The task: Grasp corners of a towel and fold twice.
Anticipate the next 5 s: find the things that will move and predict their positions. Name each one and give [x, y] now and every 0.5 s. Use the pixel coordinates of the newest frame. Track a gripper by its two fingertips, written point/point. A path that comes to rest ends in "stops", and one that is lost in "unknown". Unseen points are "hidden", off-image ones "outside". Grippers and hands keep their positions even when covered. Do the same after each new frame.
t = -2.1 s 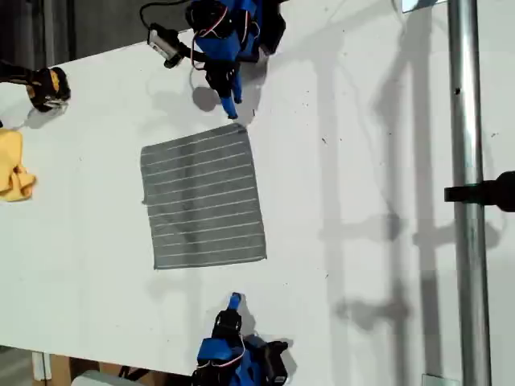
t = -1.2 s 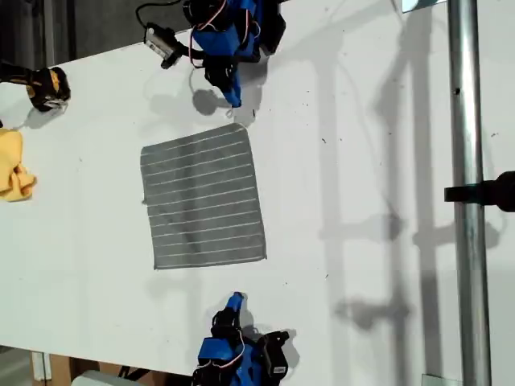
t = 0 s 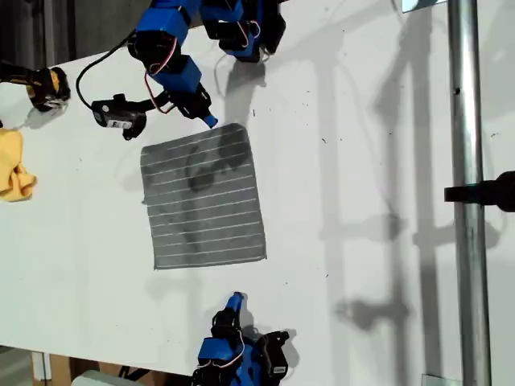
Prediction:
robot's left gripper: [240, 290]/[240, 291] [240, 290]/[240, 291] [240, 290]/[240, 291] [240, 290]/[240, 291] [240, 290]/[240, 291] [241, 290]/[241, 291] [241, 290]/[241, 291] [240, 290]/[240, 290] [230, 287]/[230, 288] [224, 265]/[224, 266] [232, 247]/[232, 247]
robot's right gripper: [206, 119]/[206, 119] [210, 121]/[222, 141] [222, 121]/[237, 140] [222, 126]/[234, 145] [224, 124]/[235, 142] [228, 121]/[239, 137] [227, 125]/[230, 129] [228, 124]/[228, 124] [229, 128]/[229, 128] stops

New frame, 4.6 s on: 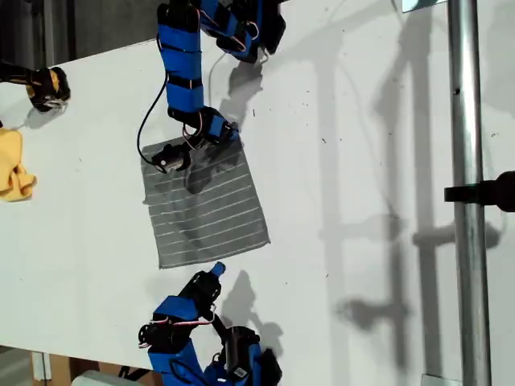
robot's left gripper: [224, 261]/[224, 261] [233, 245]/[233, 245] [233, 247]/[216, 260] [247, 243]/[230, 258] [254, 240]/[239, 255] [253, 244]/[241, 259] [251, 241]/[247, 246] [249, 243]/[248, 243] [250, 243]/[249, 243] [236, 247]/[236, 248] [203, 253]/[202, 254]
robot's right gripper: [229, 129]/[229, 129] [229, 129]/[229, 129] [229, 129]/[229, 129] [229, 130]/[229, 130] [227, 130]/[227, 130] [227, 130]/[227, 130] [227, 130]/[227, 130] [227, 128]/[227, 128] [226, 127]/[226, 127] [209, 127]/[209, 127] [178, 138]/[178, 138]

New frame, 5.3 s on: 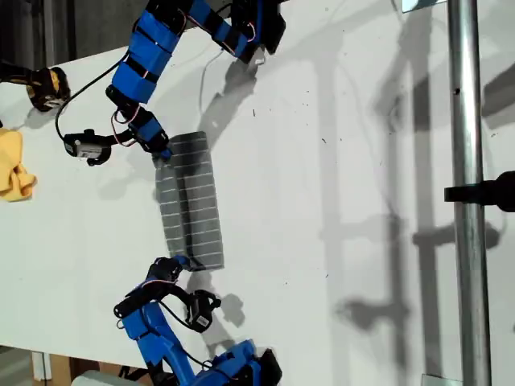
grey striped towel: [190, 200] [171, 198] [175, 198] [184, 199] stops
robot's left gripper: [189, 256]/[188, 257] [168, 254]/[168, 255] [177, 257]/[177, 257] [200, 255]/[199, 256] [203, 252]/[203, 252] [202, 254]/[199, 262] [186, 260]/[179, 284] [194, 279]/[191, 292] [219, 286]/[219, 286] [231, 284]/[231, 284] [232, 284]/[232, 284]
robot's right gripper: [162, 146]/[162, 146] [131, 143]/[131, 143] [152, 146]/[152, 146] [175, 137]/[175, 137] [191, 129]/[191, 129] [186, 125]/[188, 130] [165, 113]/[169, 138] [166, 79]/[163, 104] [181, 80]/[175, 103] [167, 107]/[163, 131] [172, 127]/[172, 150]

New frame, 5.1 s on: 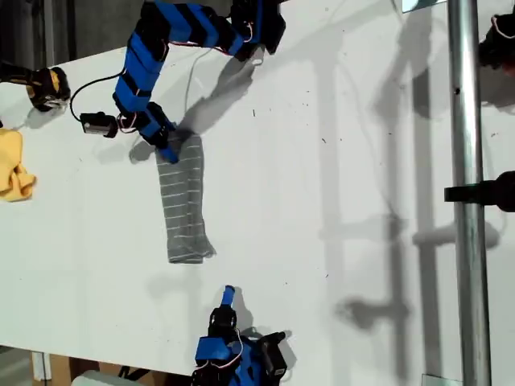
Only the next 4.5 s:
grey striped towel: [182, 196] [187, 190] [186, 183] [184, 176] [182, 170] [183, 173] [180, 176] stops
robot's left gripper: [232, 284]/[232, 284] [232, 284]/[232, 284] [232, 284]/[232, 284] [232, 284]/[232, 284] [232, 284]/[232, 284] [232, 284]/[232, 284] [232, 284]/[232, 284] [232, 284]/[232, 284] [235, 282]/[235, 282] [244, 292]/[244, 292]
robot's right gripper: [172, 132]/[172, 153] [175, 139]/[175, 140] [173, 97]/[173, 97] [165, 102]/[165, 102] [151, 144]/[151, 144] [160, 171]/[160, 172] [159, 185]/[158, 196] [141, 174]/[140, 182] [180, 109]/[180, 109] [215, 91]/[215, 92]

